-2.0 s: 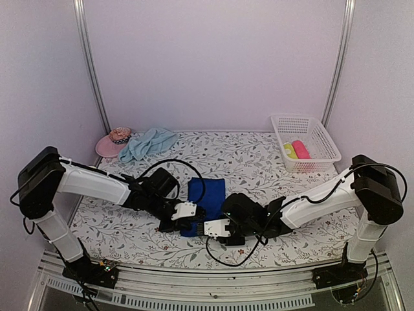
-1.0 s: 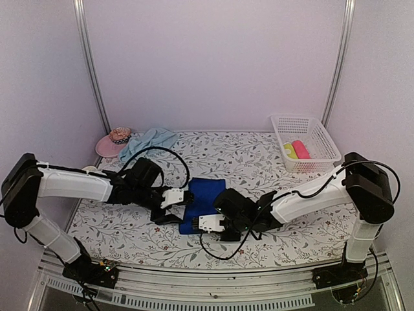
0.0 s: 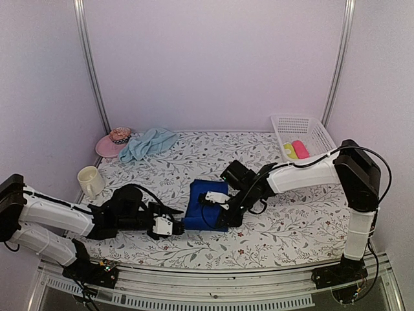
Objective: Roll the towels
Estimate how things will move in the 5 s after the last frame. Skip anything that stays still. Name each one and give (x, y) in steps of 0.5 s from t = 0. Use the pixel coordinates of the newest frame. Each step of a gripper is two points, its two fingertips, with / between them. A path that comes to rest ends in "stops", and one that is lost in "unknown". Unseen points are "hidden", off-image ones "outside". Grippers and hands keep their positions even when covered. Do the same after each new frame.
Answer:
robot's left gripper: (183, 213)/(182, 227) (187, 225)/(184, 237) (188, 220)/(186, 232) (189, 216)/(188, 229) (190, 213)/(189, 226) (190, 219)/(190, 221) (193, 219)/(193, 223) (193, 217)/(193, 222) (194, 216)/(193, 220) (193, 215)/(193, 219) (190, 209)/(189, 219)
robot's right gripper: (217, 227)/(218, 224) (217, 225)/(218, 222) (217, 224)/(218, 221) (217, 224)/(219, 221) (217, 224)/(218, 222) (217, 225)/(220, 219) (227, 215)/(230, 204) (224, 233)/(224, 218) (220, 227)/(221, 211) (219, 223)/(219, 210) (217, 216)/(217, 207)

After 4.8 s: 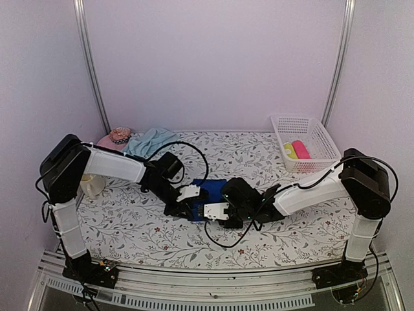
robot's left gripper: (192, 213)/(192, 218) (183, 196)/(183, 216) (171, 193)/(173, 218) (174, 200)/(174, 224) (181, 207)/(179, 228) (190, 201)/(189, 218) (192, 208)/(191, 214) (192, 214)/(191, 217) (194, 213)/(193, 217) (195, 210)/(194, 214) (195, 209)/(194, 214)
robot's right gripper: (218, 218)/(218, 208) (216, 217)/(216, 209) (211, 221)/(212, 214) (211, 218)/(213, 212) (212, 215)/(215, 210) (213, 214)/(215, 209) (214, 213)/(217, 208) (221, 211)/(225, 202) (226, 230)/(228, 214) (219, 227)/(219, 211) (213, 222)/(213, 206)

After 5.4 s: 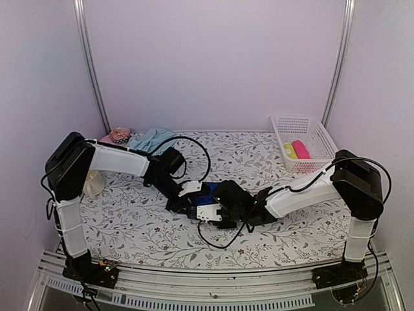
dark blue towel: (208, 201) (207, 201) (205, 202) (204, 203) (205, 204) (206, 205) (207, 208) (208, 210) stops
robot's left gripper: (195, 208)/(194, 215) (184, 198)/(183, 217) (170, 195)/(171, 220) (172, 193)/(173, 219) (173, 197)/(173, 222) (179, 203)/(178, 225) (187, 206)/(186, 227) (191, 210)/(190, 224) (190, 219)/(190, 224) stops
robot's right gripper: (213, 217)/(213, 206) (212, 217)/(212, 209) (205, 220)/(206, 212) (206, 219)/(209, 208) (209, 213)/(211, 206) (208, 213)/(210, 208) (208, 222)/(209, 218) (208, 225)/(209, 220) (208, 226)/(210, 219) (222, 224)/(225, 210) (225, 230)/(225, 212)

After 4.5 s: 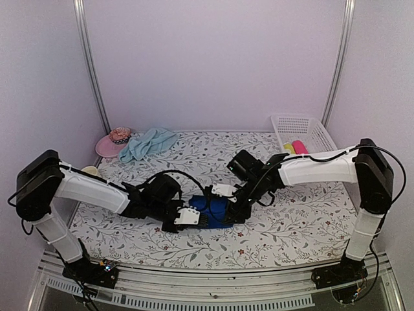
dark blue towel: (211, 212) (211, 211) (210, 211) (209, 211) (206, 210) (201, 211) (203, 211) stops
robot's left gripper: (193, 221)/(192, 226) (193, 219)/(192, 223) (193, 217)/(192, 222) (193, 216)/(192, 220) (186, 207)/(185, 222) (173, 190)/(176, 214) (174, 193)/(175, 216) (184, 201)/(183, 221) (188, 204)/(186, 222) (191, 205)/(188, 223) (193, 209)/(192, 216)
robot's right gripper: (224, 223)/(226, 209) (225, 231)/(225, 213) (217, 227)/(217, 209) (214, 225)/(214, 212) (212, 219)/(212, 213) (203, 221)/(204, 214) (203, 218)/(206, 213) (206, 216)/(208, 212) stops

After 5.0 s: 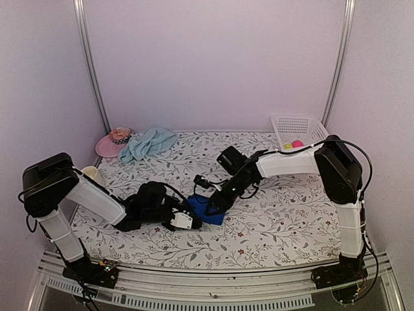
dark blue towel: (205, 210) (207, 209) (210, 208) (212, 207) (212, 206) (212, 206) (212, 206) (212, 205) (246, 173) (281, 139) (293, 140)
robot's left gripper: (193, 209)/(192, 215) (196, 208)/(195, 213) (199, 205)/(197, 210) (199, 203)/(197, 209) (199, 203)/(197, 209) (200, 202)/(199, 208) (201, 202)/(199, 207) (201, 195)/(198, 209) (181, 162)/(183, 189) (155, 173)/(160, 198) (151, 182)/(157, 207)
robot's right gripper: (207, 215)/(210, 210) (210, 213)/(216, 205) (218, 202)/(225, 192) (217, 197)/(227, 190) (216, 202)/(225, 197) (214, 204)/(223, 199) (215, 206)/(220, 203) (217, 204)/(217, 203) (230, 183)/(231, 182) (283, 141)/(284, 141) (315, 135)/(317, 136)

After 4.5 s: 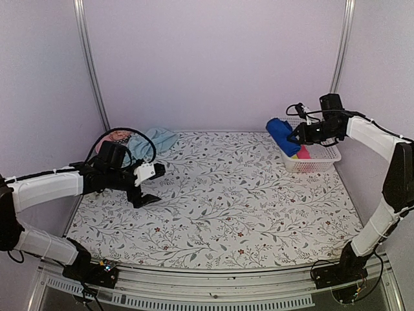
dark blue towel: (283, 137) (294, 141) (305, 144) (314, 148) (314, 149) (316, 152) (317, 153) (317, 153) (317, 153) hidden (317, 153)
robot's left gripper: (154, 174)/(160, 199) (151, 182)/(157, 207) (151, 184)/(157, 208) (151, 184)/(157, 208) (151, 184)/(157, 209) (152, 184)/(157, 209) (151, 184)/(157, 209) (147, 178)/(155, 202) (124, 140)/(139, 156) (123, 147)/(137, 162) (132, 151)/(139, 169)
robot's right gripper: (288, 139)/(289, 139) (316, 136)/(317, 137) (320, 143)/(321, 144) (318, 150)/(320, 151) (317, 152)/(319, 154) (317, 153)/(325, 157) (320, 151)/(331, 154) (306, 130)/(324, 132) (283, 128)/(305, 125) (274, 153)/(293, 149) (269, 157)/(288, 152)

